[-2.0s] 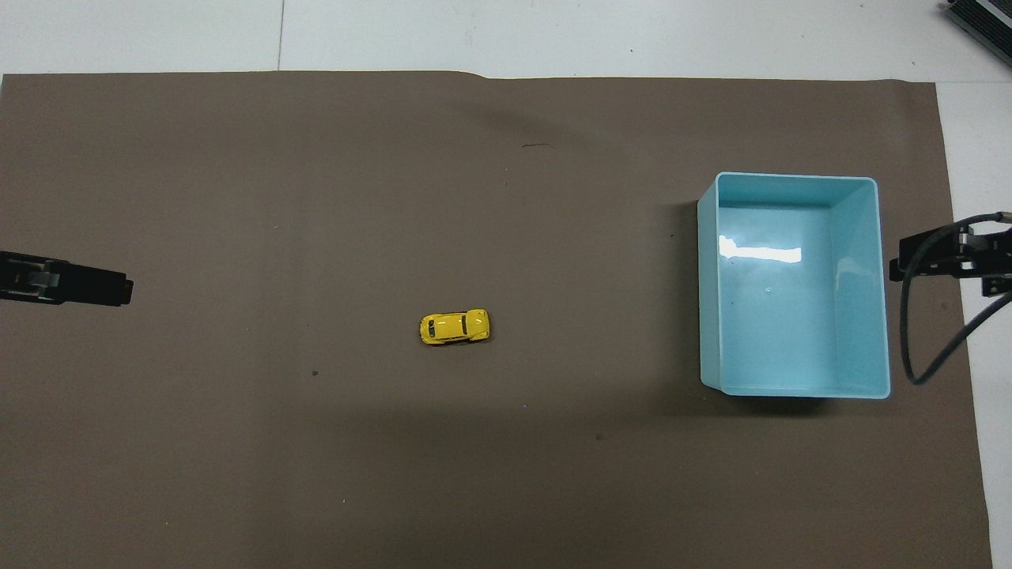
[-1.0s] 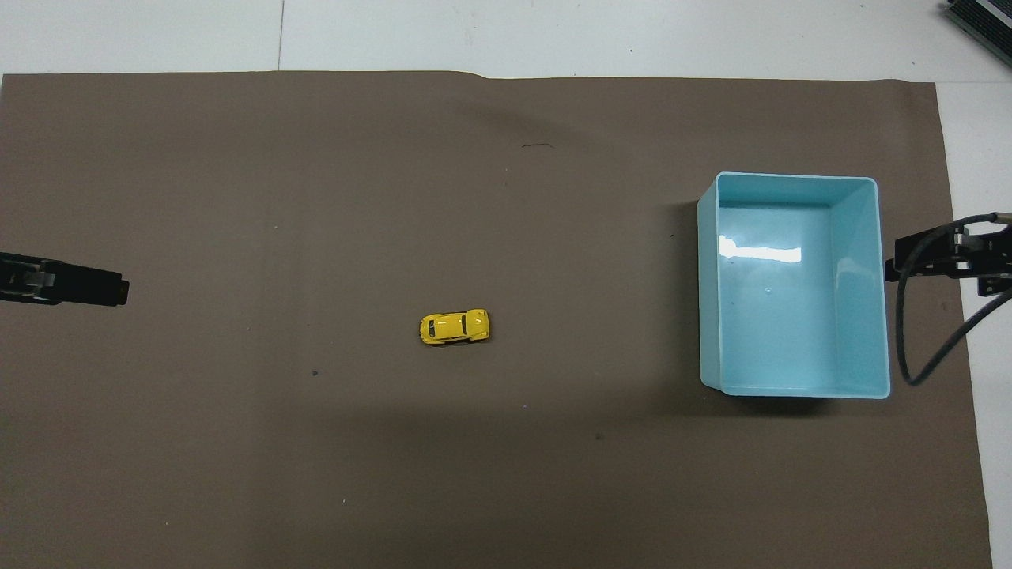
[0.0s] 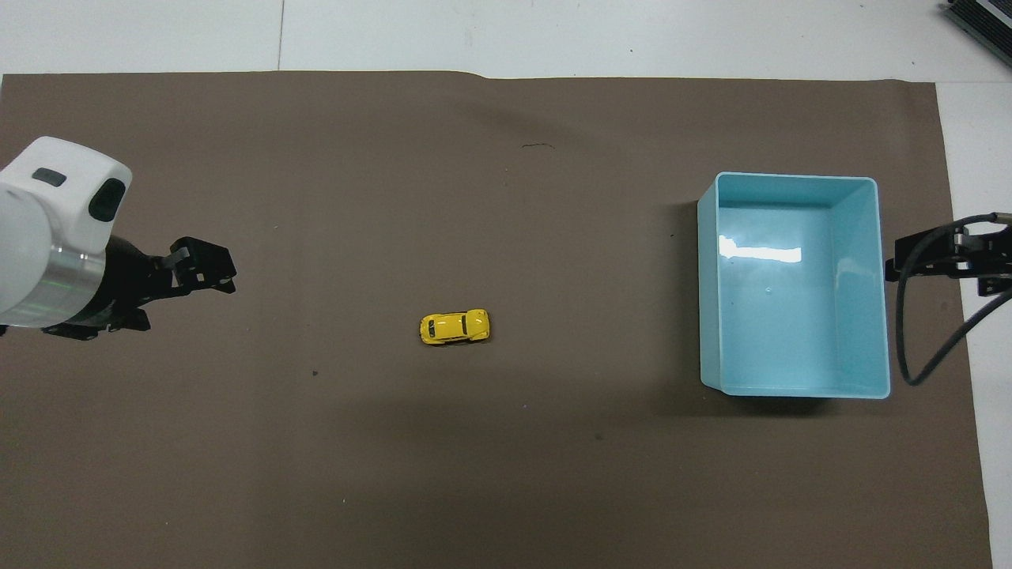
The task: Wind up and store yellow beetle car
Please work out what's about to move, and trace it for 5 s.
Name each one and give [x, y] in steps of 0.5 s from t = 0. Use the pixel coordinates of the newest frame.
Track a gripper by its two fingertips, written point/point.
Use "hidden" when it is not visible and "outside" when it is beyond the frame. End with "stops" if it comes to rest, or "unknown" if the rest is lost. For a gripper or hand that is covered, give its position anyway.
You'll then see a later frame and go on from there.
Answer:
yellow toy beetle car: [455, 327] [455, 327] [455, 327] [455, 327] [455, 327] [455, 327] [456, 327] [455, 329] [436, 327] [393, 327] [380, 326]
robot's left gripper: [223, 283]/[143, 318] [274, 251]/[235, 323] [354, 258]/[346, 333] [411, 288]/[417, 352] [433, 290]/[447, 347] [444, 300]/[458, 354] [445, 307]/[454, 349] [449, 315]/[452, 341] [425, 313]/[429, 339] [370, 313]/[373, 339] [358, 304]/[362, 338]

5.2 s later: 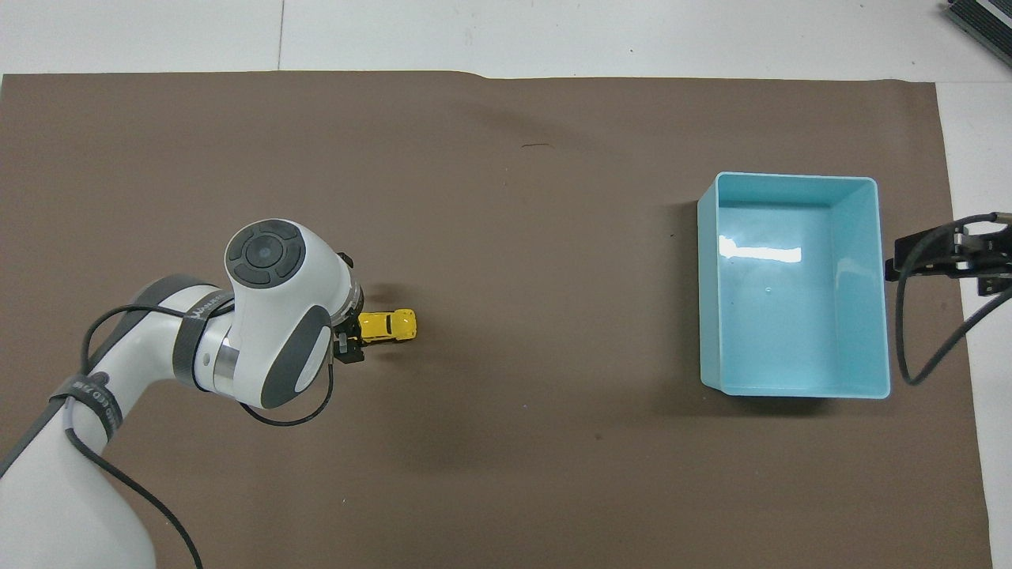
yellow toy beetle car: [383, 326] [511, 315] [652, 297] stops
robot's left gripper: [350, 289]/[357, 340] [350, 271]/[358, 328] [343, 242]/[349, 302] [327, 211]/[330, 274] [285, 195]/[270, 263] [265, 195]/[221, 250] [238, 223]/[170, 250] [185, 251]/[109, 263] [123, 272]/[41, 269] [90, 284]/outside [100, 297]/[3, 281]
robot's right gripper: [975, 290]/[889, 277] [975, 290]/[889, 277] [975, 290]/[889, 277] [975, 290]/[890, 277] [941, 291]/[855, 274] [875, 297]/[798, 254] [806, 294]/[753, 230] [741, 300]/[719, 229] [704, 299]/[697, 233] [681, 311]/[680, 252] [654, 325]/[654, 269]

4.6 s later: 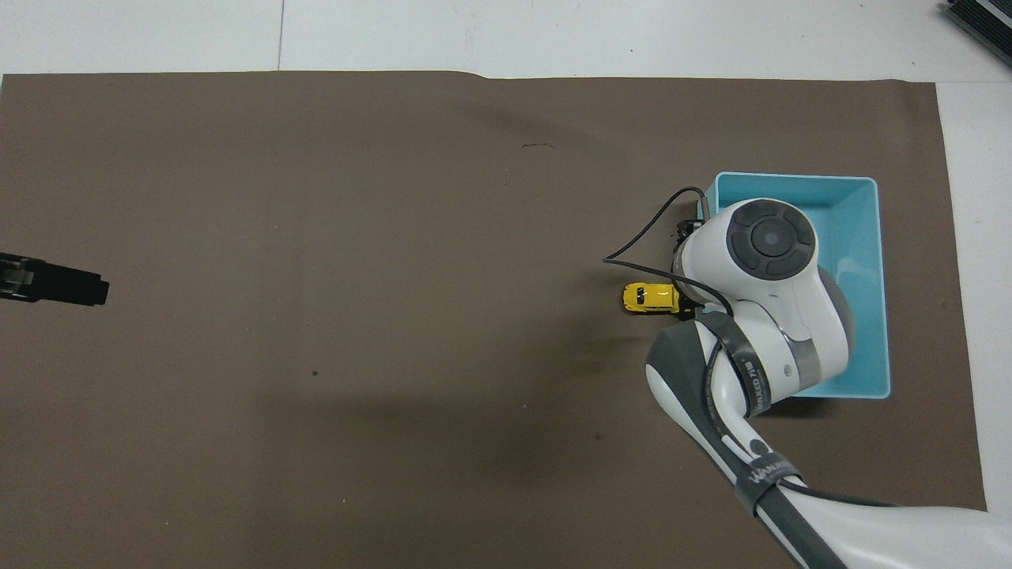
yellow toy beetle car: [658, 297] [658, 297] hidden hidden hidden [636, 288] [663, 286] [715, 283] [788, 276] [804, 274] [791, 289]
robot's right gripper: [677, 315]/[676, 256] [651, 326]/[651, 271] [652, 316]/[651, 278] [643, 313]/[642, 286] [625, 300]/[623, 272] [628, 302]/[620, 272] [667, 299]/[647, 272] [720, 295]/[692, 275] [798, 288]/[765, 277] [814, 280]/[782, 275] [801, 291]/[772, 288]

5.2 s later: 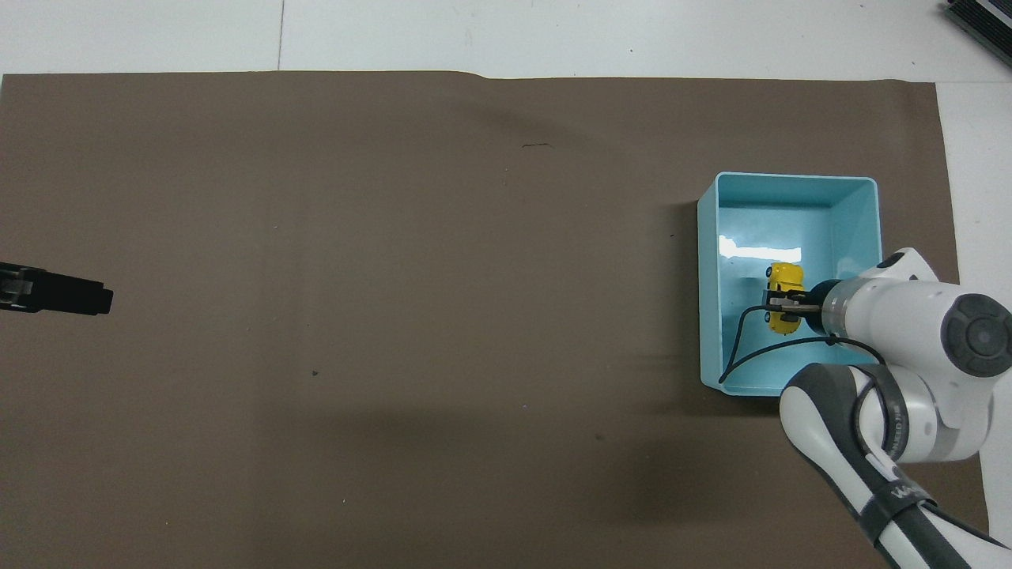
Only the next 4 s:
robot's right gripper: [791, 304]/[763, 301] [783, 313]/[756, 311] [784, 314]/[757, 312] [797, 311]/[747, 308] [832, 283]/[771, 279] [873, 263]/[805, 257] [942, 260]/[862, 252] [990, 281]/[901, 271] [983, 279]/[896, 268]

